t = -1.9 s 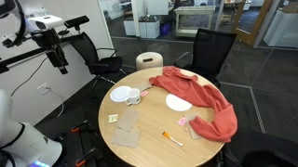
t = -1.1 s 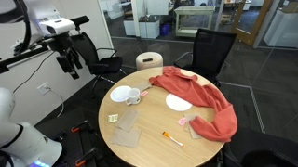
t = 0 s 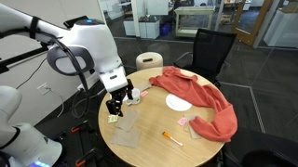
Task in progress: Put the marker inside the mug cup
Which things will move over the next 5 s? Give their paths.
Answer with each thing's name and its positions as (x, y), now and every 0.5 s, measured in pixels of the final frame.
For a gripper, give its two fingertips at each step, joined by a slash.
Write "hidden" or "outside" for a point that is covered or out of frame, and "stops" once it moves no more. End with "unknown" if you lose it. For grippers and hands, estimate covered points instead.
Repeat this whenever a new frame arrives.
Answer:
gripper: (122, 115)/(131, 99) (129, 123)/(138, 108) (129, 124)/(139, 108) (143, 128)/(154, 115) (160, 132)/(170, 119) (170, 138)/(179, 126) (174, 146)/(184, 133) (175, 148)/(185, 136) (174, 149)/(184, 137) (175, 149)/(182, 140) (177, 147)/(179, 144)

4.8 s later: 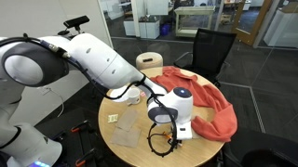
white marker with orange cap: (173, 139) (172, 140) (176, 132) (176, 112) (161, 94) (140, 85) (127, 83) (123, 81) (124, 76) (125, 71) (127, 69)
gripper: (176, 148)/(180, 142) (177, 146)/(178, 145) (183, 139)/(184, 137) (187, 116)/(187, 114) (171, 95)/(171, 93) (148, 84)/(148, 82) (133, 82)/(133, 81) (132, 82)/(132, 81) (133, 78)/(132, 77) (132, 69)/(131, 67) (132, 59)/(131, 58)

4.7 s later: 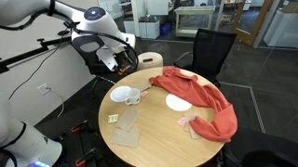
gripper: (132, 65)/(131, 64) (132, 60)/(131, 60) (133, 64)/(131, 64) (133, 63)/(131, 63) (133, 62)/(131, 62) (126, 67)/(124, 67) (125, 69)/(123, 69) (126, 70)/(125, 71) (127, 75)/(126, 75) (129, 79)/(127, 79) (131, 83)/(129, 83)

